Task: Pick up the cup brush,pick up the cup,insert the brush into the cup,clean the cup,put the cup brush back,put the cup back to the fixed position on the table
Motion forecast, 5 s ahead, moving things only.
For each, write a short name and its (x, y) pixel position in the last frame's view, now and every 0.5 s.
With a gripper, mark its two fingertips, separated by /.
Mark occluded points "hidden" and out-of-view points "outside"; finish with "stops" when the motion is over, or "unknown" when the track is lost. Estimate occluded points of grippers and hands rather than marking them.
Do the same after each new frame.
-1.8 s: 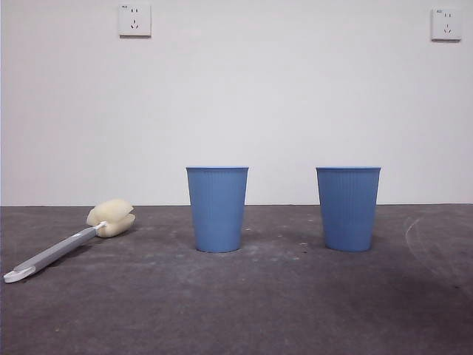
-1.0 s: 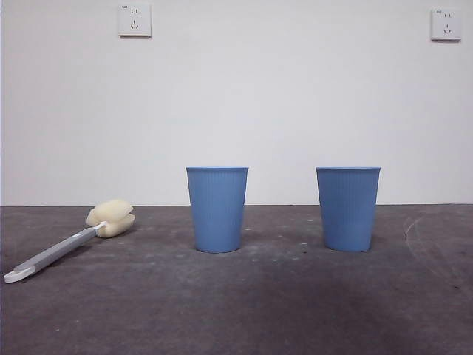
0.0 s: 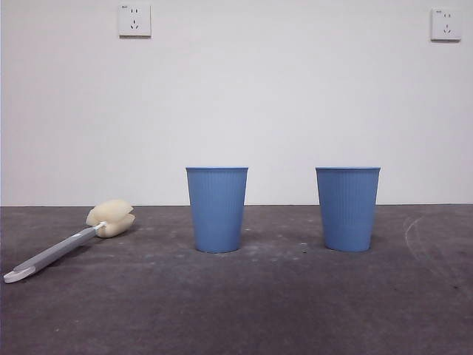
cup brush with sponge head: (75, 240) (75, 240) (75, 240) (75, 240) (77, 232) (70, 155) (34, 25) (27, 0) (28, 1) stops
left gripper: outside (0, 82)/(15, 80) (5, 195)/(54, 195) (13, 263)/(69, 266) (24, 254)/(52, 260) (14, 176)/(33, 182) outside outside outside outside outside
right gripper: outside outside outside outside outside outside (409, 59)/(466, 105) (366, 138)/(427, 158) (326, 206)/(389, 207) (319, 225)/(380, 223) (326, 223)/(372, 221)

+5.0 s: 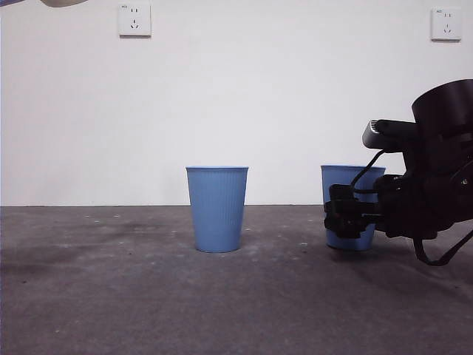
cup brush with sponge head: (31, 1) (34, 3) (81, 49) (89, 107) (104, 158) (124, 191) (161, 212) (179, 219) (114, 193) (131, 191) (170, 222)
blue ribbed plastic cup: (351, 206) (349, 204) (369, 134) (431, 181) (422, 189) (385, 200) (353, 213) (318, 209) (299, 200) (295, 197) (293, 198)
left gripper: outside outside outside outside outside outside outside (46, 243)/(30, 255) outside outside (17, 241)/(3, 253)
right gripper: (326, 223)/(372, 221) (325, 222)/(371, 220) (349, 161)/(391, 156) outside (443, 217)/(429, 203) (436, 240)/(420, 223) (408, 254)/(391, 234) (372, 252)/(357, 232) (350, 249)/(339, 229) (342, 244)/(332, 225) (339, 245)/(330, 225)

